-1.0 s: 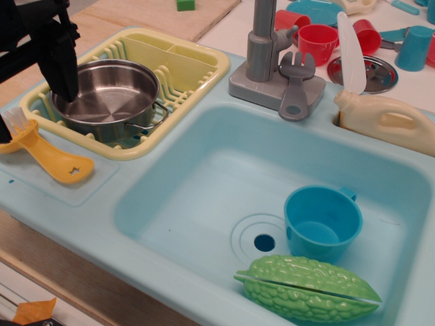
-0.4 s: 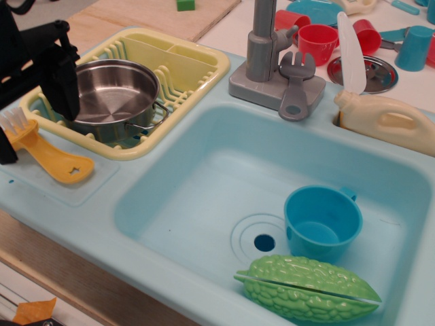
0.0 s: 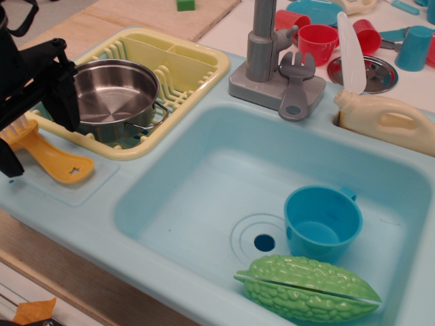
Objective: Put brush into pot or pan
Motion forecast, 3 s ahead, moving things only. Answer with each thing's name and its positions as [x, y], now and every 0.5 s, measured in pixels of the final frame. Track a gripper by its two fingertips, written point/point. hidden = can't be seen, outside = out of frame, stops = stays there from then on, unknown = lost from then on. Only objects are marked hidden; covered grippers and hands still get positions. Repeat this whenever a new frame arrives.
yellow dish brush: [42, 148] [35, 150] [32, 140] [44, 120] [74, 69] [95, 83] [117, 96]
black robot gripper: [16, 174]/[73, 129] [16, 178]/[58, 143] [26, 166]/[53, 143] [37, 147]/[65, 126] [69, 98]/[99, 77] [80, 96]/[117, 68] [90, 95]/[136, 59]

